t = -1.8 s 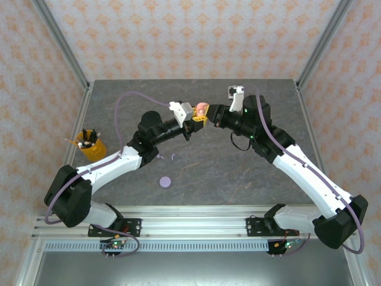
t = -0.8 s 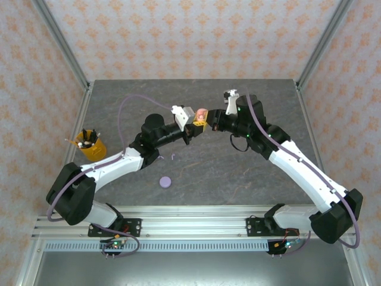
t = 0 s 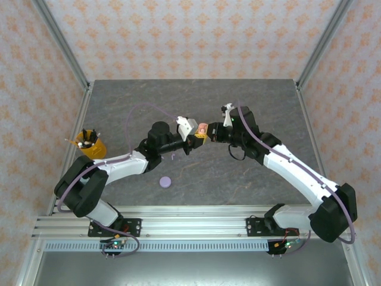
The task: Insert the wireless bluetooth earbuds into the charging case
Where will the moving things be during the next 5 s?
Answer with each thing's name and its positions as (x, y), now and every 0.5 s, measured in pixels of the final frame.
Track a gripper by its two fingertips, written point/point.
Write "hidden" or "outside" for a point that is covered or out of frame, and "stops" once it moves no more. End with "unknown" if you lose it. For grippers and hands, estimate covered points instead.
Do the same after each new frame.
pink charging case: (202, 129) (204, 127) (205, 124) (206, 120) (207, 118) (208, 117) (208, 116) (202, 117) (196, 117) (193, 116) (192, 115)
pink earbud: (202, 130) (207, 129) (209, 122) (211, 115) (213, 120) (216, 132) (220, 144) (223, 133) (225, 124) (225, 124) (223, 129)
robot's left gripper: (205, 132)/(207, 135) (206, 129)/(208, 133) (207, 126)/(209, 129) (209, 124)/(211, 127) (210, 121)/(212, 125) (211, 121)/(213, 124) (211, 119)/(213, 122) (207, 122)/(210, 125) (198, 119)/(201, 122) (194, 117)/(197, 120) (194, 117)/(197, 120)
robot's right gripper: (207, 129)/(209, 129) (212, 131)/(212, 131) (216, 126)/(216, 126) (215, 116)/(215, 116) (213, 114)/(213, 114) (214, 115)/(214, 115) (215, 116)/(215, 116) (222, 123)/(226, 124) (226, 106)/(235, 112) (223, 114)/(227, 115) (223, 124)/(225, 125)

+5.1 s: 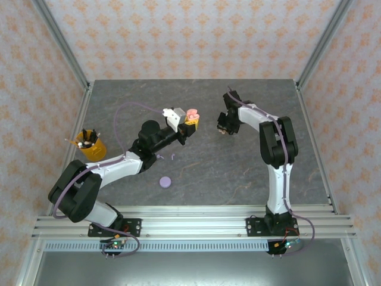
pink earbud: (222, 132) (219, 139) (217, 143) (213, 142) (209, 141) (210, 142) (210, 142) (211, 143) (211, 143) (211, 143) hidden
robot's right gripper: (221, 129)/(223, 130) (213, 135)/(220, 138) (215, 140)/(224, 143) (199, 139)/(206, 142) (203, 132)/(211, 133) (206, 142)/(213, 140) (206, 140)/(211, 139) (206, 141)/(212, 140) (207, 141)/(212, 141) (209, 141)/(211, 141) (212, 140)/(213, 140)

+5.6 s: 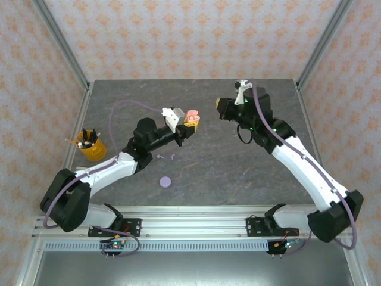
pink charging case: (192, 116) (204, 109) (206, 105) (207, 103) (207, 103) (208, 103) (208, 104) (208, 105) (206, 106) (206, 115) (207, 121)
pink earbud: hidden hidden (211, 105) (210, 105) (210, 105) (210, 106) (210, 107) (209, 108) (209, 107) (210, 117) hidden
robot's left gripper: (195, 118)/(197, 122) (206, 111)/(208, 115) (210, 106)/(212, 110) (210, 105)/(213, 109) (211, 105)/(213, 109) (211, 105)/(213, 109) (211, 106)/(214, 110) (210, 108)/(213, 111) (208, 109)/(211, 112) (208, 118)/(210, 121) (208, 122)/(210, 125)
robot's right gripper: (219, 102)/(221, 102) (218, 94)/(220, 94) (216, 97)/(217, 97) (215, 98)/(215, 98) (214, 99)/(215, 99) (214, 100)/(215, 101) (214, 104)/(215, 104) (213, 107)/(216, 107) (216, 102)/(226, 103) (214, 84)/(223, 88) (203, 110)/(210, 112)

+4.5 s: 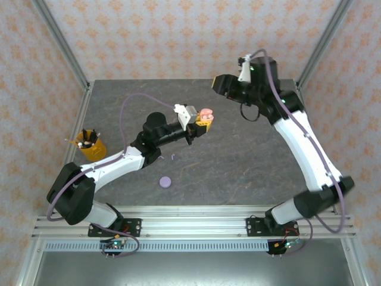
pink charging case: (206, 115) (207, 121) (212, 120) (221, 113) (227, 122) stops
robot's left gripper: (208, 117)/(210, 121) (208, 122)/(210, 125) (208, 120)/(210, 123) (221, 116)/(223, 117) (228, 125)/(230, 125) (221, 122)/(227, 120) (210, 120)/(221, 117) (180, 101)/(200, 100) (133, 121)/(151, 112) (115, 127)/(131, 114) (116, 129)/(132, 116)
robot's right gripper: (214, 84)/(224, 87) (203, 110)/(210, 112) (221, 120)/(228, 122) (240, 131)/(246, 135) (237, 132)/(244, 135) (237, 132)/(245, 137) (235, 131)/(246, 138) (213, 144)/(228, 148) (168, 163)/(184, 163) (153, 180)/(172, 179) (162, 183)/(179, 180)

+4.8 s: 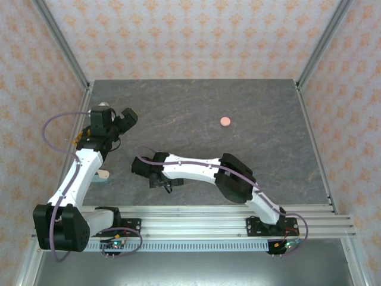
robot's left gripper: (116, 128)/(132, 115) (118, 129)/(133, 115) (122, 129)/(136, 115) stops
robot's right gripper: (159, 182)/(178, 179) (167, 181)/(184, 179) (179, 170)/(198, 171) (168, 172)/(186, 174) (155, 188)/(174, 188) (163, 189)/(181, 189) (171, 177)/(188, 178) (171, 163)/(189, 169) (172, 164)/(188, 173) (172, 172)/(187, 181) (173, 174)/(187, 181)

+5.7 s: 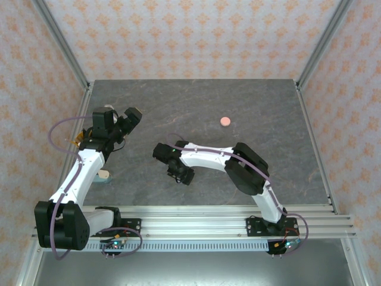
purple charging case: hidden hidden hidden (212, 148) (208, 143) (205, 138) (205, 136) (204, 134) (202, 133) (196, 133) (192, 133)
robot's left gripper: (126, 129)/(138, 114) (129, 129)/(141, 115) (155, 137)/(167, 128) (178, 148)/(190, 145) (189, 146)/(200, 145) (195, 140)/(204, 139) (199, 139)/(205, 138) (202, 136)/(205, 136) (201, 135)/(204, 134) (189, 128)/(191, 129) (191, 135)/(193, 136)
robot's right gripper: (178, 176)/(186, 180) (190, 165)/(198, 169) (208, 154)/(215, 159) (209, 144)/(215, 151) (203, 138)/(208, 145) (201, 136)/(205, 143) (201, 134)/(205, 142) (200, 132)/(204, 140) (207, 117)/(214, 131) (213, 123)/(223, 131) (203, 131)/(213, 134)

